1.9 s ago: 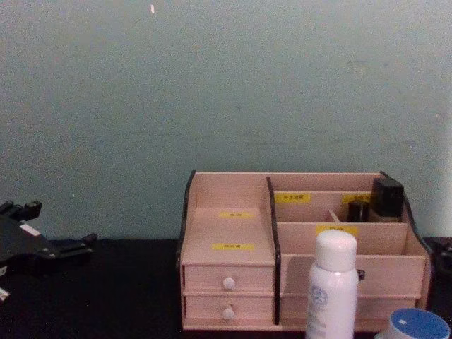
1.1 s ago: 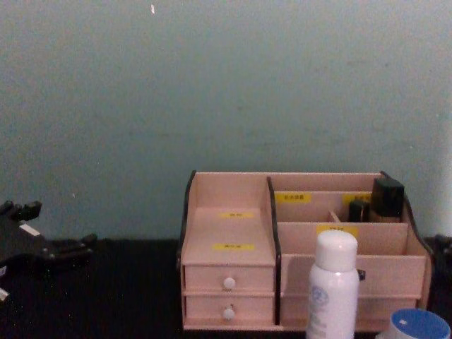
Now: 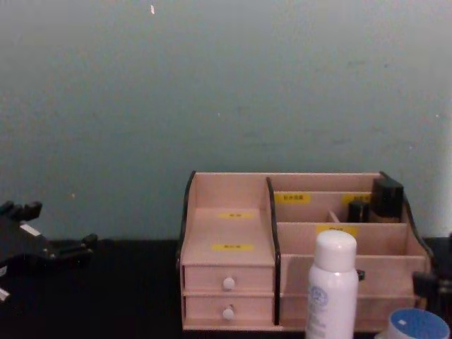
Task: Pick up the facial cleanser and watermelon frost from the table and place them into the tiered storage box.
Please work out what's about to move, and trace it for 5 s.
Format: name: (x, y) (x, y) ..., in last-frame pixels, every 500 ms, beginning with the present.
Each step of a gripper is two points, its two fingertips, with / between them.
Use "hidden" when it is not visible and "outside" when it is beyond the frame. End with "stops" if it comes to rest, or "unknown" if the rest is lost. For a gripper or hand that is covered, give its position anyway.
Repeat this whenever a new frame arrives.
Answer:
white spray bottle: (332, 305) (332, 305) (332, 305) (332, 305) (332, 306) (330, 300) (329, 264) (327, 228) (315, 149) (313, 142) (315, 154)
robot's right gripper: (418, 282)/outside (371, 315)/(401, 272) (340, 320)/(368, 277) (317, 315)/(345, 275) (315, 315)/(344, 275) (319, 306)/(338, 280) (321, 305)/(338, 282) (321, 216)/(338, 199) (308, 127)/(328, 116) (305, 134)/(326, 123) (308, 149)/(329, 138)

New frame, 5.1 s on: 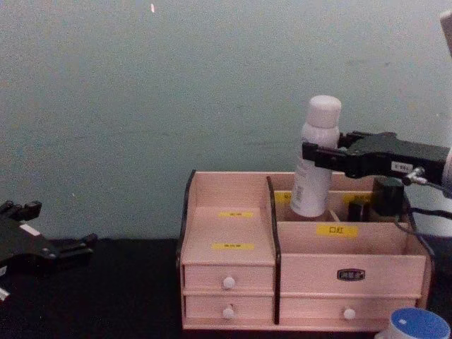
white spray bottle: (316, 156) (315, 173) (315, 182) (315, 191) (316, 200) stops
robot's right gripper: (308, 150)/(329, 139) (305, 169)/(326, 158) (304, 187)/(325, 176) (304, 187)/(325, 175) (300, 188)/(330, 172) (303, 180)/(338, 161) (349, 156)/(386, 134) (423, 256)/outside (425, 329)/outside outside/(446, 310) outside/(435, 312)

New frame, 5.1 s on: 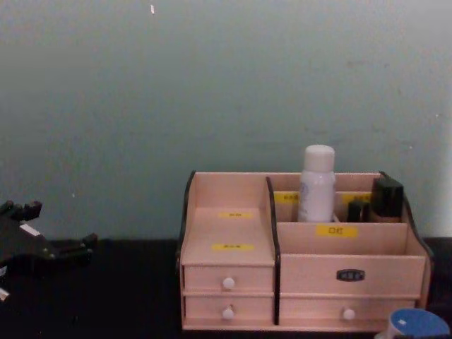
frosted jar with blue lid: (415, 336) (415, 336) (401, 319) (379, 289) (357, 260) (313, 222) (274, 203) (247, 201) (235, 216) stops
robot's right gripper: outside/(435, 313) outside/(435, 312) outside/(430, 316) (405, 337)/(429, 314) (371, 271)/(393, 250) (303, 203)/(325, 184) (257, 184)/(278, 167) (237, 192)/(259, 174) (226, 208)/(247, 190) (223, 205)/(245, 188) (223, 205)/(245, 188)

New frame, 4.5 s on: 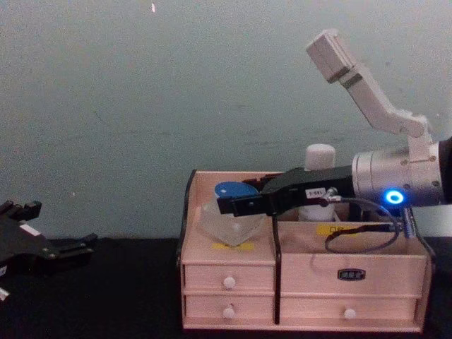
robot's right gripper: (223, 205)/(245, 188) (223, 205)/(245, 188) (220, 209)/(250, 185) (225, 188)/(257, 161) (290, 190)/(320, 163) (409, 219)/(448, 193) outside outside outside stops

